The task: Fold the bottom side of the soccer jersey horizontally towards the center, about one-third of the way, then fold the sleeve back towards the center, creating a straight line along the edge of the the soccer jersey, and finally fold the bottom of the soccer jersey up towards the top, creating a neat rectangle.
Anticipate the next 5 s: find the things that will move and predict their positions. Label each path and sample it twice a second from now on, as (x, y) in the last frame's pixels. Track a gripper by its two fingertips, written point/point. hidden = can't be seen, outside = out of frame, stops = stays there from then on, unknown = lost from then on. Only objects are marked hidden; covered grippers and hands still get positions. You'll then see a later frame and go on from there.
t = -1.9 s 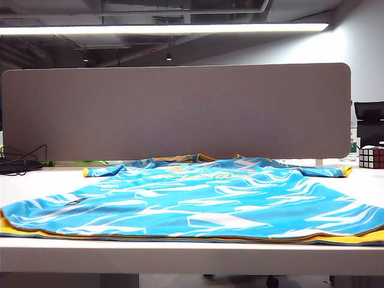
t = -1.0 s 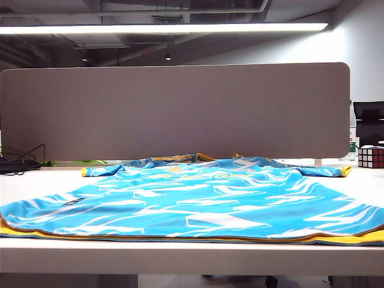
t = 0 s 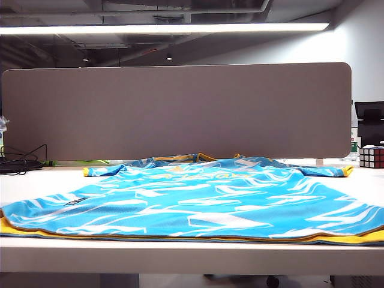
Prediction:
blue and yellow soccer jersey: (197, 201) (197, 201) (197, 201) (197, 201) (197, 201) (197, 201) (197, 201) (193, 191) (192, 139) (185, 141) (189, 180)
robot's left gripper: outside/(1, 135) outside outside/(18, 199) outside/(23, 201) (12, 220)/(36, 203) (20, 220)/(43, 203) (33, 220)/(51, 206) (22, 201)/(26, 198) outside outside (58, 140)/(78, 124)
robot's right gripper: outside outside (383, 169)/outside (362, 193)/outside (332, 198)/(366, 229) (321, 199)/(355, 231) (322, 204)/(350, 231) (348, 207)/(350, 209) outside (359, 54)/(361, 56) (283, 117)/(298, 133)

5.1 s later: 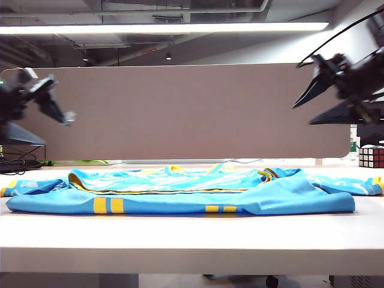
robot's left gripper: (44, 142)/(69, 124) outside/(11, 152) (9, 190)/(40, 172) (37, 187)/(43, 184) (83, 123)/(85, 122) (126, 179)/(128, 178) (106, 173)/(134, 166) (3, 157)/(43, 136) outside/(30, 176) (20, 216)/(58, 185) (43, 216)/(68, 195)
robot's right gripper: (297, 107)/(313, 124) (373, 145)/outside (360, 175)/outside (357, 188)/(360, 190) (323, 123)/(325, 123) (257, 166)/(258, 167) (248, 159)/(278, 167) (317, 122)/(352, 143) (336, 180)/(375, 210) (319, 185)/(354, 217) (306, 188)/(336, 216)

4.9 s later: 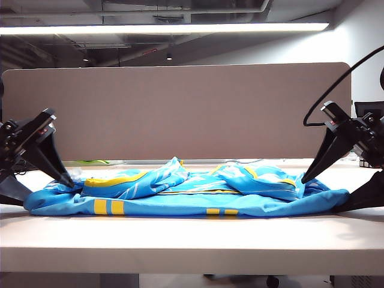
blue and yellow soccer jersey: (187, 194) (186, 193) (185, 187) (189, 156) (190, 144) (187, 167) (190, 176) (191, 181) stops
robot's left gripper: (42, 216)/(69, 193) (54, 210)/(57, 208) (34, 167)/(37, 164) outside (42, 101)/(45, 99) (85, 137)/(93, 132) (59, 108)/(82, 95) (25, 22)/(28, 21) outside outside outside
robot's right gripper: (304, 186)/(336, 216) (324, 209)/(325, 210) (339, 170)/(342, 172) outside (315, 102)/(317, 103) (274, 140)/(277, 142) (283, 84)/(291, 95) (323, 5)/(324, 6) outside outside outside

